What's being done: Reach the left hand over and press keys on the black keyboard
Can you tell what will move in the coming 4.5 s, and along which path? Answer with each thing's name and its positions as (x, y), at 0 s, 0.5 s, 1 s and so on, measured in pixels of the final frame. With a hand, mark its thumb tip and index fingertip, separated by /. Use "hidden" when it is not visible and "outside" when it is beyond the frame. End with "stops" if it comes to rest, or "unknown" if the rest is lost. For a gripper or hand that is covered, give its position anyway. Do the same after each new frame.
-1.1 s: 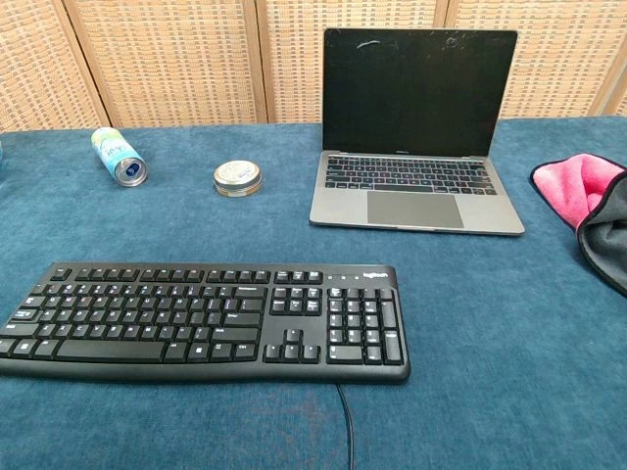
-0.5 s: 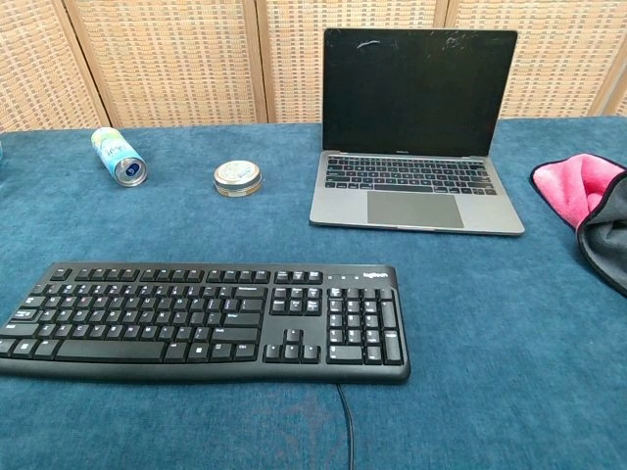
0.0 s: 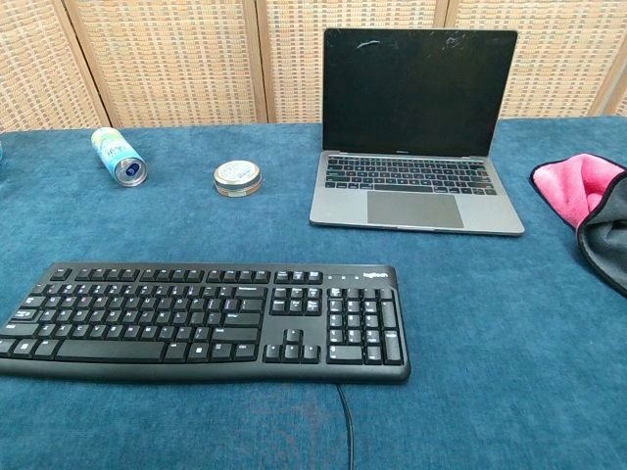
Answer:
left robot hand: outside outside outside (0, 307)/(52, 269) (1, 332)/(77, 300) (16, 340)/(92, 312) (24, 341)/(98, 313) (25, 342)/(101, 308) (32, 312)/(107, 274) (0, 191)/(46, 136)

